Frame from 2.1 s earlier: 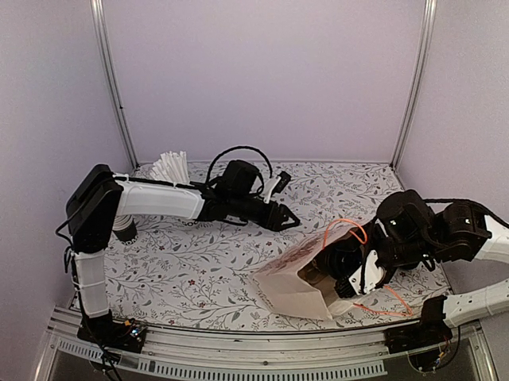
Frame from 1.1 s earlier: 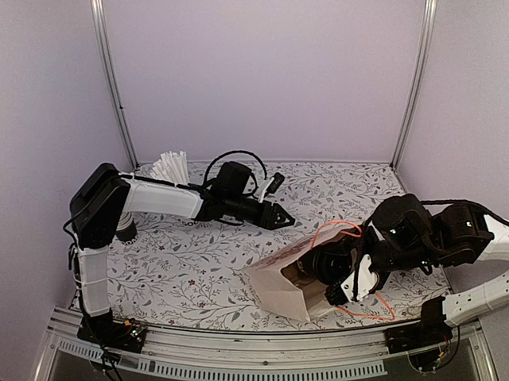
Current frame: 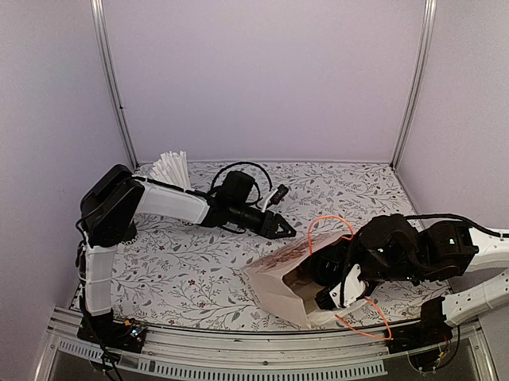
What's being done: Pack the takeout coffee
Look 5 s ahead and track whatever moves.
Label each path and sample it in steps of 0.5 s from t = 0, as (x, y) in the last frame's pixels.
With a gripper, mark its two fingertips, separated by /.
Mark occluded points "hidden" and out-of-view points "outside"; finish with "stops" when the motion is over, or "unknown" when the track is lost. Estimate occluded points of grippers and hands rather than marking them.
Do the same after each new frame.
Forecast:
paper bag with orange handles: (306, 279) (306, 281) (306, 280) (306, 277) (305, 271) (300, 264) (292, 257) (283, 253) (278, 252) (274, 249) (274, 247)
coffee cup with black lid: (324, 266) (321, 269) (317, 268) (312, 265) (307, 260) hidden hidden hidden hidden hidden hidden
brown cardboard cup carrier: (304, 275) (304, 276) (303, 276) (300, 273) (297, 269) (292, 270) hidden hidden hidden hidden hidden
robot's left gripper: (287, 232)/(294, 234) (290, 236)/(296, 237) (292, 238)/(297, 239) (293, 239)/(297, 240) (293, 240)/(297, 241) (290, 242)/(296, 243) (269, 238)/(277, 239) (263, 237)/(271, 237) (259, 235)/(268, 236) (253, 234)/(262, 235) (249, 227)/(258, 228)
robot's right gripper: (335, 278)/(322, 254) (331, 279)/(319, 253) (326, 276)/(315, 250) (326, 274)/(315, 249) (324, 272)/(312, 247) (317, 272)/(304, 246) (308, 268)/(295, 242) (301, 265)/(289, 241) (294, 266)/(283, 243) (289, 269)/(279, 246) (284, 266)/(278, 243)

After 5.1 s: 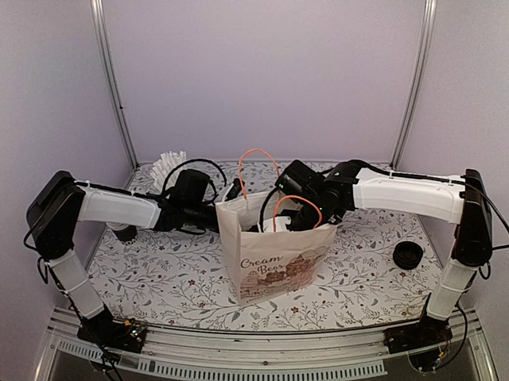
paper bag with orange handles: (274, 247) (279, 256) (278, 254) (278, 254) (278, 254) (279, 256) (282, 259) (294, 273) (297, 285) (297, 295) (296, 291)
coffee cup with black lid: hidden hidden hidden hidden hidden hidden (293, 268) (297, 276) (302, 279) stops
robot's left gripper: (248, 226)/(257, 228) (245, 228)/(254, 229) (239, 226)/(249, 228) (225, 196)/(236, 198) (236, 189)/(249, 194) (243, 208)/(256, 215) (220, 170)/(236, 178) (246, 218)/(260, 223) (262, 227)/(273, 231) (267, 232)/(277, 236) (272, 233)/(280, 237)
robot's right gripper: (284, 266)/(278, 242) (287, 266)/(282, 242) (286, 260)/(280, 232) (285, 235)/(279, 203) (306, 221)/(299, 184) (307, 214)/(303, 195) (310, 254)/(305, 241) (326, 282)/(316, 266) (333, 304)/(318, 286) (329, 308)/(312, 286) (325, 302)/(308, 278)

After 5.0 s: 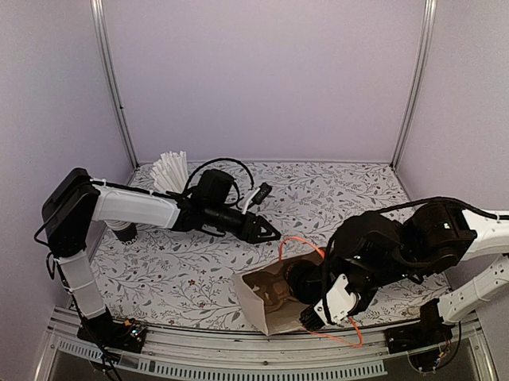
paper bag with orange handles: (296, 291) (297, 296) (300, 296) (298, 287) (294, 275) (286, 265) (277, 258) (273, 254) stops
coffee cup with black lid: (304, 279) (306, 282) (310, 284) (303, 278) (299, 274) (294, 271) hidden hidden hidden hidden hidden
robot's left gripper: (272, 234)/(280, 237) (280, 235)/(285, 239) (281, 236)/(285, 240) (275, 226)/(279, 231) (259, 217)/(265, 221) (250, 219)/(257, 224) (237, 225)/(244, 229) (221, 216)/(229, 221) (192, 201)/(203, 205) (156, 174)/(171, 172) (164, 194)/(180, 191)
robot's right gripper: (325, 301)/(308, 278) (332, 307)/(314, 283) (338, 313)/(319, 291) (326, 299)/(308, 274) (313, 279)/(299, 252) (302, 263)/(289, 235) (290, 241)/(279, 214) (281, 219)/(270, 190) (279, 181)/(273, 150) (361, 144)/(369, 117) (377, 204)/(388, 188)

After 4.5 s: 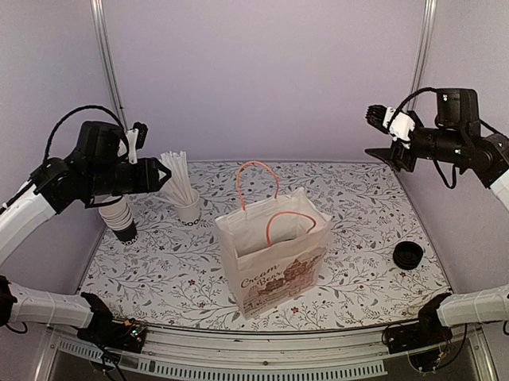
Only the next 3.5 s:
white wrapped straw: (175, 183) (175, 183) (175, 182) (175, 175) (178, 154) (195, 182) (222, 216) (248, 249)
white wrapped straw: (173, 186) (173, 186) (172, 192) (173, 214) (188, 252) (188, 256) stops
robot's left gripper: (156, 176)/(170, 174) (165, 195)/(181, 192) (169, 194)/(180, 193) (172, 157)/(172, 157) (150, 143)/(150, 143) (149, 158)/(149, 158) (136, 169)/(136, 169) (201, 200)/(220, 202)
robot's right gripper: (365, 151)/(374, 125) (379, 202)/(390, 187) (382, 203)/(392, 185) stops

